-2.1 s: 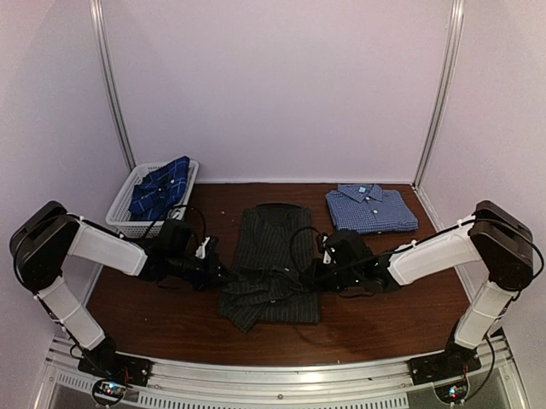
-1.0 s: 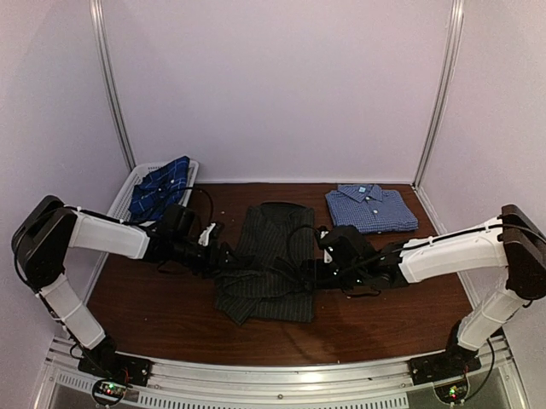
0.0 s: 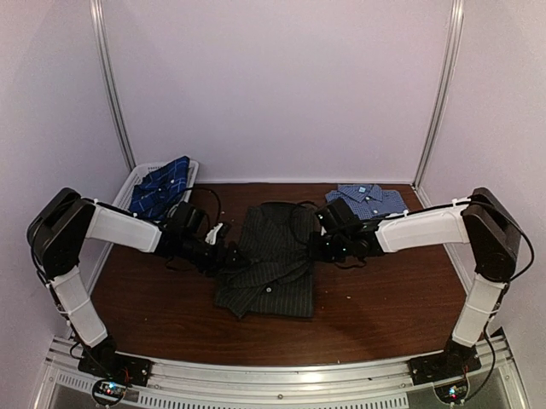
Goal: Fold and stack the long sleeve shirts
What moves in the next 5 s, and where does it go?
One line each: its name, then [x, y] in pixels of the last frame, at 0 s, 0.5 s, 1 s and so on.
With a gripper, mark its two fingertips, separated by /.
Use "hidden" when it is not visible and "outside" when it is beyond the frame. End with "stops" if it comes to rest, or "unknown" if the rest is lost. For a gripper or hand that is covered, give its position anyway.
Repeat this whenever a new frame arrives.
right gripper: [306, 251]/[307, 256] [287, 256]/[289, 265] [251, 296]/[256, 306] [248, 327]/[257, 334] [244, 329]/[253, 336] [250, 306]/[258, 313] [254, 283]/[259, 293] [244, 290]/[249, 302] [236, 315]/[241, 326] [235, 311]/[238, 316] [243, 301]/[245, 306]

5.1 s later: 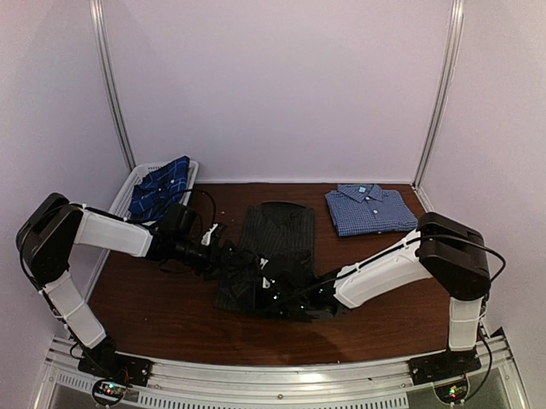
left gripper: [243, 262]/[242, 266] [245, 248]/[244, 251] [243, 237]/[242, 241] [239, 239]/[238, 242] [246, 255]/[244, 259] [259, 279]/[257, 282] [264, 275]/[262, 278] [245, 251]/[243, 255] [232, 245]/[231, 248] [228, 246]/[227, 250] [236, 249]/[234, 253]
right gripper: [244, 300]/[246, 304] [257, 269]/[258, 273] [260, 239]/[262, 243] [283, 233]/[285, 240] [292, 242]/[295, 250] [283, 247]/[286, 254] [283, 242]/[285, 247] [289, 227]/[292, 236] [281, 240]/[284, 248] [265, 242]/[268, 248] [271, 238]/[274, 244]

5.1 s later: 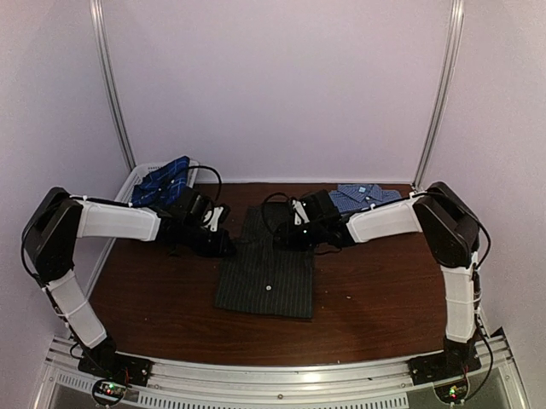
left gripper: [237, 250]/[235, 253] [248, 256]/[246, 259] [252, 250]/[250, 253] [246, 240]/[244, 244] [229, 260]/[227, 263] [222, 283]/[221, 287] [224, 290]/[222, 294] [224, 295]/[222, 299] [224, 301]/[222, 305] [228, 302]/[226, 305] [227, 309]/[225, 312]
right gripper: [273, 238]/[276, 244] [273, 228]/[276, 234] [294, 242]/[296, 247] [290, 245]/[292, 249] [276, 245]/[278, 250] [271, 241]/[274, 246] [284, 258]/[287, 264] [303, 296]/[306, 305] [306, 309]/[310, 317] [305, 310]/[308, 315] [309, 316]/[310, 320]

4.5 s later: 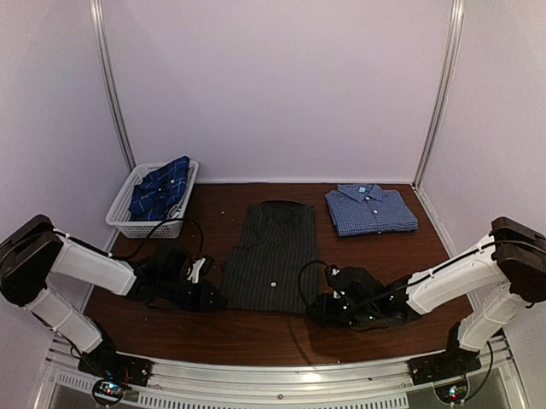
dark pinstriped shirt: [275, 258] [273, 263] [267, 279] [269, 268] [276, 247] [273, 255] [261, 303] [268, 286] [269, 281] stops
left gripper: [228, 302]/[226, 305] [227, 309]/[225, 313] [213, 321]/[212, 325] [218, 284]/[217, 287] [237, 228]/[236, 231] [241, 240]/[240, 243] [224, 270]/[223, 274] [231, 255]/[229, 258] [230, 244]/[229, 247] [220, 256]/[218, 260] [217, 277]/[215, 281]
right gripper: [305, 310]/[308, 315] [309, 316]/[310, 320] [305, 334]/[307, 338] [308, 292]/[310, 297] [313, 228]/[314, 232] [303, 241]/[305, 245] [304, 268]/[305, 272] [305, 252]/[306, 256] [300, 242]/[302, 247] [298, 246]/[300, 252] [300, 265]/[303, 273]

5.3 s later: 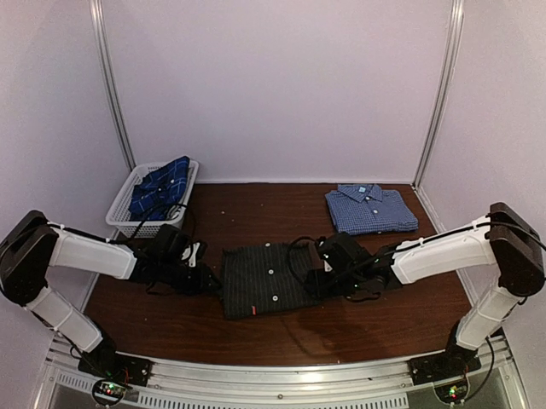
dark pinstriped shirt: [269, 280] [270, 280] [270, 283] [265, 288] [263, 289] [263, 289] [263, 289] [263, 289] [263, 289] [260, 289] [257, 289]
left gripper: [223, 285]/[220, 290] [224, 289]/[223, 295] [230, 285]/[227, 296] [223, 299]/[220, 310] [219, 307]/[218, 316] [216, 305]/[214, 310] [223, 282]/[221, 287] [228, 279]/[226, 283] [230, 277]/[228, 282] [227, 274]/[225, 278] [219, 267]/[217, 270]
right gripper: [303, 282]/[306, 291] [304, 288]/[307, 296] [299, 296]/[303, 304] [296, 300]/[299, 309] [293, 293]/[297, 303] [293, 290]/[298, 300] [290, 283]/[295, 293] [295, 299]/[298, 307] [294, 306]/[298, 314] [289, 313]/[293, 319] [285, 309]/[289, 315]

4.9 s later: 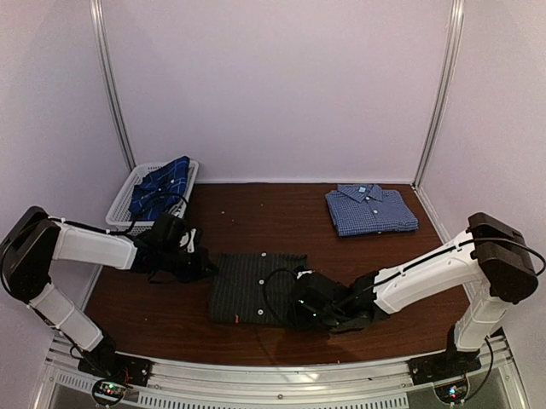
left gripper: [219, 269]/[218, 273] [214, 251]/[213, 254] [234, 264]/[232, 267] [238, 282]/[235, 286] [236, 278]/[233, 282] [239, 287]/[236, 291] [237, 285]/[235, 289] [218, 264]/[215, 269] [219, 275]/[216, 281] [224, 278]/[221, 283] [221, 286]/[218, 290]
right gripper: [286, 315]/[289, 321] [282, 264]/[286, 271] [276, 248]/[278, 254] [281, 244]/[284, 248] [273, 231]/[276, 236] [265, 256]/[267, 262] [273, 251]/[275, 256] [284, 239]/[287, 245] [284, 284]/[289, 291] [287, 299]/[291, 306] [289, 301]/[293, 307]

